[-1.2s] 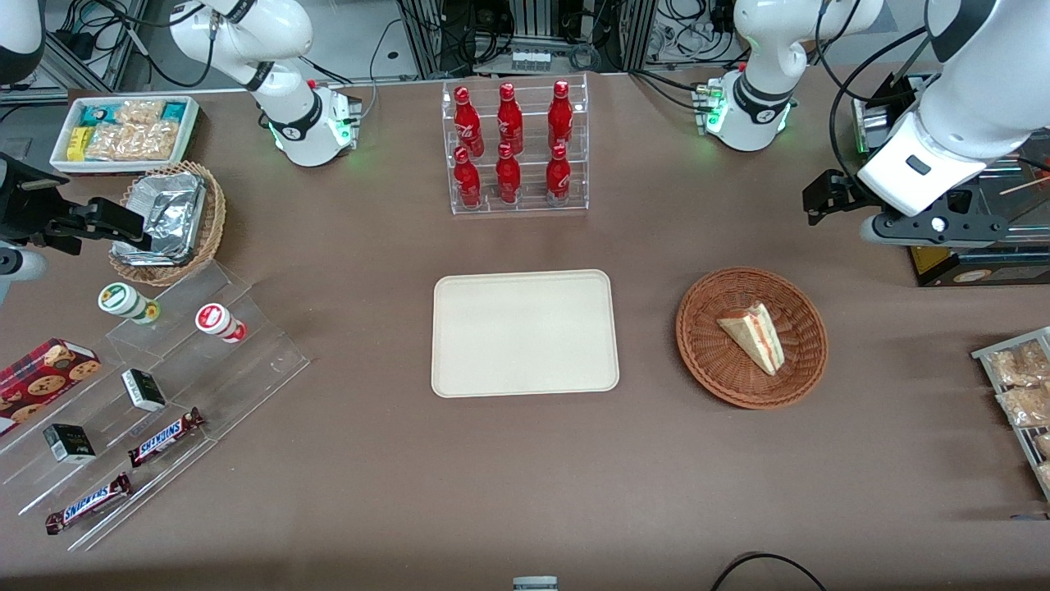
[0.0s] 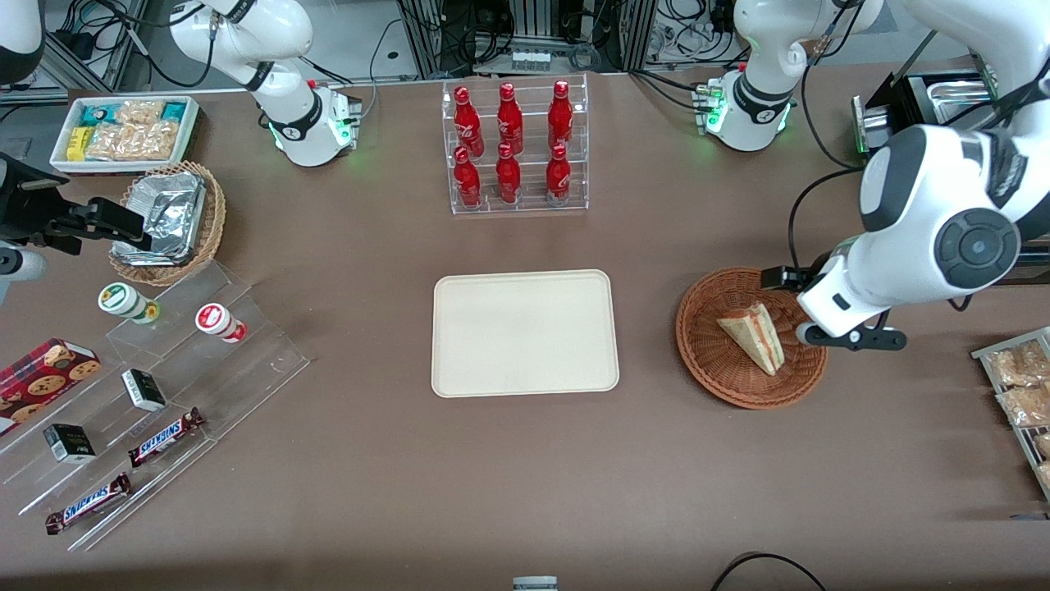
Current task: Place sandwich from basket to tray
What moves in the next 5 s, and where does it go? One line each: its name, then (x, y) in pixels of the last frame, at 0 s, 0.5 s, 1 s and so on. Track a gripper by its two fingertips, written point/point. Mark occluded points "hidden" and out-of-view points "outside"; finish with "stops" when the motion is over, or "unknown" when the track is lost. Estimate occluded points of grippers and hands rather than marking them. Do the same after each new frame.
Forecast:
triangular sandwich: (755, 337) (755, 337) (755, 337) (755, 337) (755, 337) (755, 337) (755, 337) (755, 338) (764, 336) (720, 333) (635, 335)
gripper: (771, 284)/(828, 286) (755, 304)/(807, 302) (748, 317)/(792, 299) (751, 328)/(786, 299) (743, 332)/(777, 303) (738, 334)/(770, 305) (738, 340)/(767, 311) (744, 333)/(755, 320) (757, 326)/(762, 320) (717, 319)/(723, 315) (623, 311)/(631, 308)

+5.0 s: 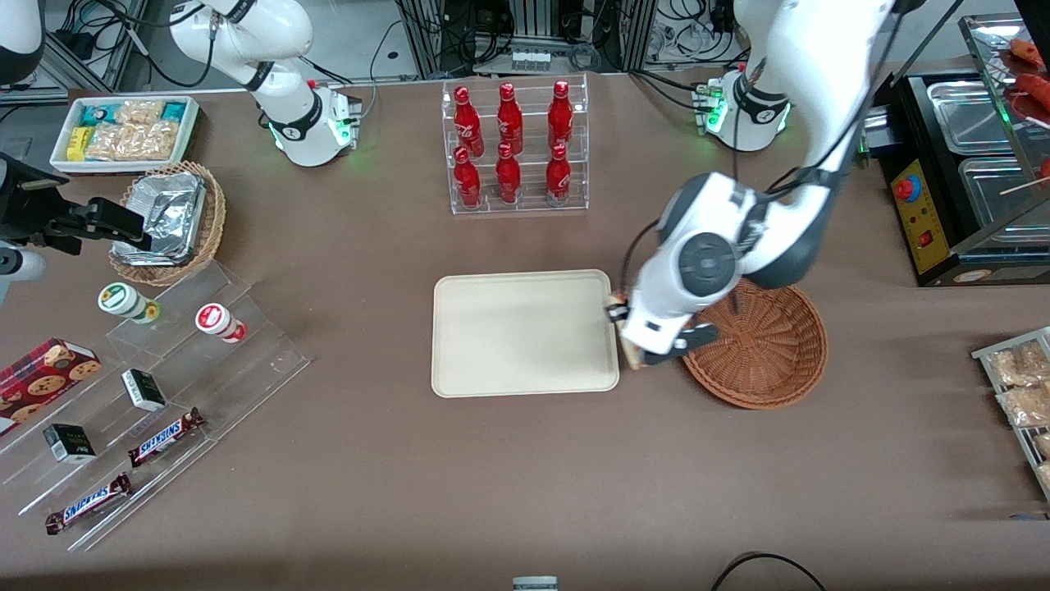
triangular sandwich: (635, 335) hidden hidden hidden (532, 338) stops
gripper: (628, 311)/(635, 309) (555, 304)/(562, 302) (532, 306)/(539, 304) (525, 315)/(532, 313) (528, 319)/(535, 317) (525, 323)/(539, 320) (511, 322)/(553, 313) (531, 317)/(579, 305) (578, 334)/(628, 316) (649, 346)/(702, 333) (730, 326)/(787, 321)

